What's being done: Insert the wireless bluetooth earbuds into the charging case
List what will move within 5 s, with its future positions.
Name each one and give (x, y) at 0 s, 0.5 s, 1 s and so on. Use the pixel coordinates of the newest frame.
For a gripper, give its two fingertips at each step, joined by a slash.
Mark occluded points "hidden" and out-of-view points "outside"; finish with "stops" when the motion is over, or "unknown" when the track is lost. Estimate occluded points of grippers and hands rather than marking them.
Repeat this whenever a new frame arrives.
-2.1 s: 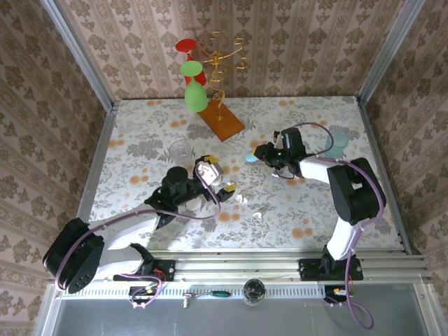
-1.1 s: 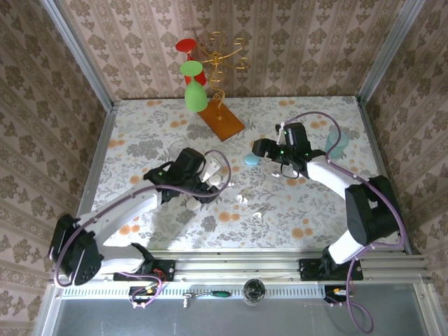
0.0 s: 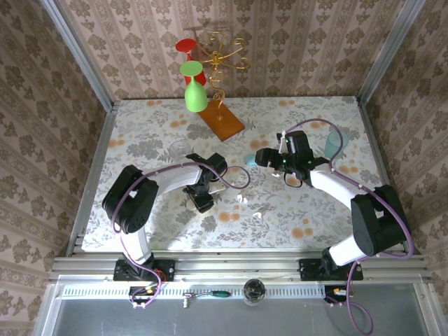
white charging case: (194, 204) hidden hidden (217, 166) (229, 163) (234, 161) (237, 158) (244, 157) (245, 167) (237, 175) (235, 175)
robot's left gripper: (195, 197)/(202, 208) (193, 197)/(199, 205) (194, 179)/(204, 183) (208, 162)/(216, 158) (227, 159)/(231, 153) (233, 155)/(236, 150) (232, 155)/(237, 147) (220, 141)/(234, 147) (223, 152)/(231, 175) (238, 168)/(238, 187) (240, 170)/(239, 184)
robot's right gripper: (257, 156)/(273, 160) (258, 156)/(273, 159) (262, 159)/(277, 160) (254, 164)/(269, 158) (235, 171)/(247, 159) (234, 161)/(242, 154) (236, 159)/(240, 156) (247, 157)/(250, 156) (246, 166)/(248, 166) (237, 176)/(238, 177) (235, 176)/(236, 177)

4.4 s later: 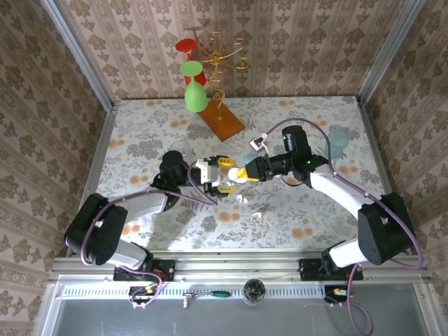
white charging case: (237, 175) (236, 175) (234, 175) (234, 169) (233, 161) (234, 159) (235, 154) (235, 153) (235, 153) (236, 154) (235, 160)
robot's left gripper: (236, 166)/(237, 187) (240, 169)/(239, 185) (241, 170)/(240, 182) (239, 164)/(240, 174) (239, 158)/(240, 168) (238, 155)/(240, 167) (237, 153)/(239, 168) (238, 149)/(240, 162) (239, 151)/(240, 162) (239, 153)/(240, 162) (238, 158)/(239, 167)
robot's right gripper: (238, 175)/(239, 176) (235, 176)/(236, 177) (235, 175)/(235, 177) (236, 169)/(236, 171) (236, 161)/(237, 164) (237, 159)/(237, 162) (240, 152)/(240, 155) (239, 153)/(238, 156) (239, 154)/(238, 157) (239, 154)/(239, 159) (247, 150)/(249, 159)

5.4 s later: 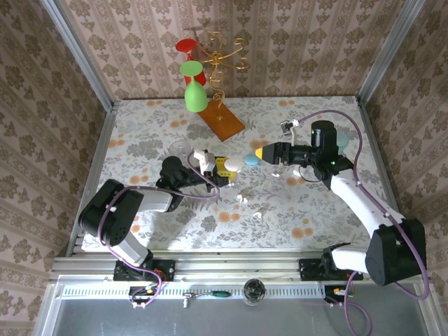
white charging case: (234, 165) (233, 166) (233, 166) (232, 166) (230, 165) (226, 163) (224, 161) (222, 159) (209, 154) (184, 140) (173, 132)
robot's left gripper: (234, 164)/(236, 172) (233, 166)/(235, 174) (233, 167)/(235, 175) (233, 166)/(235, 174) (232, 169)/(234, 176) (226, 165)/(228, 172) (224, 163)/(227, 170) (223, 162)/(225, 169) (212, 158)/(216, 165) (185, 143)/(190, 149) (173, 136)/(179, 141)
robot's right gripper: (256, 152)/(263, 152) (238, 174)/(251, 157) (236, 174)/(249, 156) (236, 162)/(251, 146) (236, 158)/(253, 144) (267, 149)/(285, 147) (265, 175)/(272, 177) (249, 185)/(255, 187) (239, 182)/(245, 182) (230, 184)/(237, 180) (227, 184)/(234, 178)

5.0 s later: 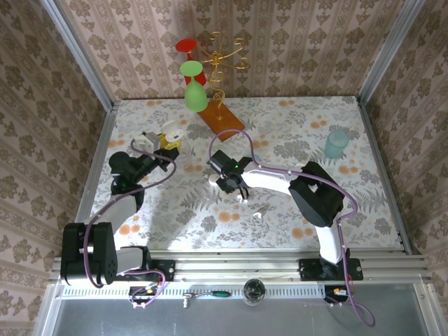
white charging case: (173, 132) (173, 132) (177, 133) (183, 135) (208, 146) (223, 150) (230, 152) (232, 152) (232, 152) (228, 149) (217, 143)
white earbud: hidden hidden hidden hidden (252, 172) (246, 160) (230, 154) (229, 154) (229, 154) (225, 153) (214, 147)
robot's left gripper: (173, 136)/(179, 141) (173, 135)/(179, 141) (174, 136)/(180, 141) (183, 139)/(189, 144) (208, 149)/(212, 155) (222, 152)/(226, 159) (231, 153)/(235, 160) (233, 152)/(237, 159) (234, 154)/(238, 161) (232, 151)/(236, 157) (215, 143)/(221, 150)
robot's right gripper: (227, 184)/(234, 178) (227, 183)/(232, 178) (227, 182)/(231, 180) (236, 174)/(239, 173) (251, 168)/(253, 169) (245, 155)/(246, 156) (229, 148)/(231, 148) (229, 149)/(231, 149) (230, 150)/(234, 151) (236, 149)/(243, 149) (250, 170)/(260, 169)

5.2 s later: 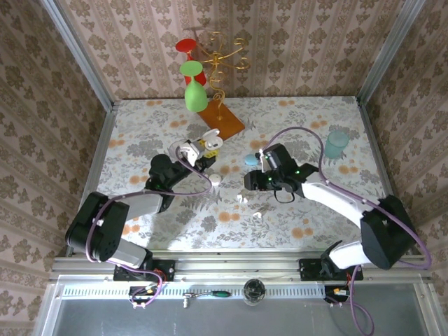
white charging case: (213, 141) (212, 142) (211, 143) (211, 143) (212, 143) (212, 144) (213, 145) (213, 146) (213, 146) (218, 153) (226, 162)
white earbud: (210, 145) (209, 146) (209, 148) (209, 148) (209, 148) (209, 149) (209, 150) (209, 150) (209, 150) (214, 157) (222, 165)
white earbud: (245, 200) (245, 200) (245, 200) (244, 204) (244, 204) (244, 205) (244, 206) (244, 208) (245, 209) (248, 191) (244, 173)
robot's left gripper: (211, 142)/(217, 149) (210, 144)/(215, 150) (210, 145)/(215, 152) (209, 145)/(215, 151) (210, 146)/(215, 153) (210, 146)/(216, 153) (211, 147)/(216, 154) (211, 148)/(216, 154) (211, 148)/(216, 154) (215, 152)/(219, 159) (226, 165)/(229, 173)
robot's right gripper: (246, 182)/(256, 182) (239, 194)/(249, 193) (237, 192)/(246, 192) (242, 204)/(250, 204) (237, 195)/(245, 194) (237, 196)/(244, 196) (239, 202)/(245, 202) (240, 207)/(245, 206) (241, 210)/(245, 210) (246, 190)/(250, 189) (243, 168)/(246, 166)

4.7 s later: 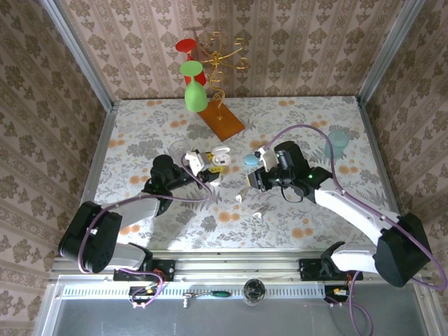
white charging case: (221, 157) (230, 165) (231, 166) (232, 167) (231, 167) (231, 168) (230, 167) (233, 162) (243, 160) (252, 158) (266, 162)
white earbud: (218, 160) (225, 168) (226, 169) (227, 169) (226, 169) hidden hidden hidden hidden hidden hidden
white earbud: (250, 180) (239, 168) (237, 169) (235, 170) (235, 169) hidden hidden hidden hidden hidden hidden
robot's left gripper: (220, 158)/(223, 166) (229, 167)/(231, 175) (231, 168)/(233, 176) (231, 168)/(233, 176) (230, 167)/(233, 175) (231, 170)/(233, 178) (229, 166)/(232, 174) (229, 161)/(232, 169) (232, 160)/(235, 169) (230, 158)/(236, 172) (221, 159)/(230, 184)
robot's right gripper: (248, 178)/(251, 176) (238, 167)/(241, 164) (235, 168)/(238, 165) (233, 169)/(239, 164) (236, 163)/(249, 152) (230, 154)/(246, 147) (236, 160)/(251, 154) (235, 161)/(242, 165) (233, 162)/(236, 165) (236, 161)/(238, 163) (269, 158)/(272, 161)

